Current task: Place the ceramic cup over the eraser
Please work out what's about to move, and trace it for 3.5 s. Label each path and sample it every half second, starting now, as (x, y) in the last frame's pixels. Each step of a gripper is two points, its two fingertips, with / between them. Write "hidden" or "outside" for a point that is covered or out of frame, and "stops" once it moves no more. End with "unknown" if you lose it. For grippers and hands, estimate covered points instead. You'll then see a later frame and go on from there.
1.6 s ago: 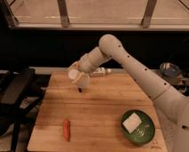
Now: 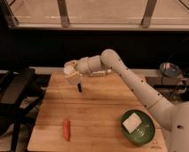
white ceramic cup: (73, 76) (73, 76) (74, 76) (74, 77) (74, 76) (76, 75) (76, 75) (78, 76)
robot's right gripper: (66, 73)/(66, 70) (68, 72)/(68, 70) (68, 72)/(68, 70) (67, 73)/(68, 71) (67, 72)/(68, 70) (68, 73)/(69, 67) (68, 77)/(73, 61) (70, 77)/(75, 61)

